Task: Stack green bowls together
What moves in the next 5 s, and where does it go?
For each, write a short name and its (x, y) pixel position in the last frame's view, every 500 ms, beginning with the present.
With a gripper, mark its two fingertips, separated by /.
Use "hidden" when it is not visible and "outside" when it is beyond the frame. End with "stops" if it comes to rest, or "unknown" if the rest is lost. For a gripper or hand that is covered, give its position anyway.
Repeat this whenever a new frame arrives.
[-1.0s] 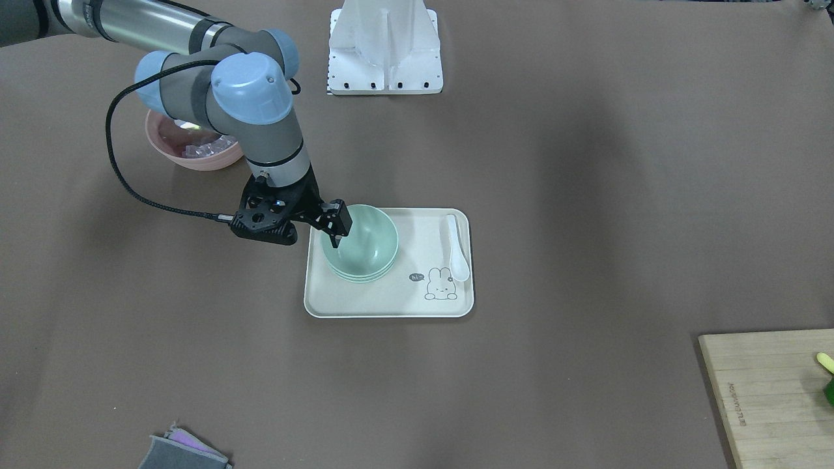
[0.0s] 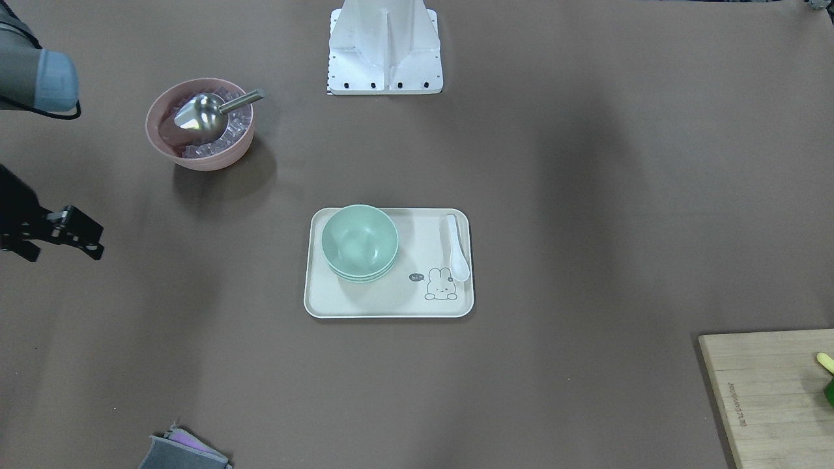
robot's right gripper: (100, 255)/(43, 256) outside outside outside stops

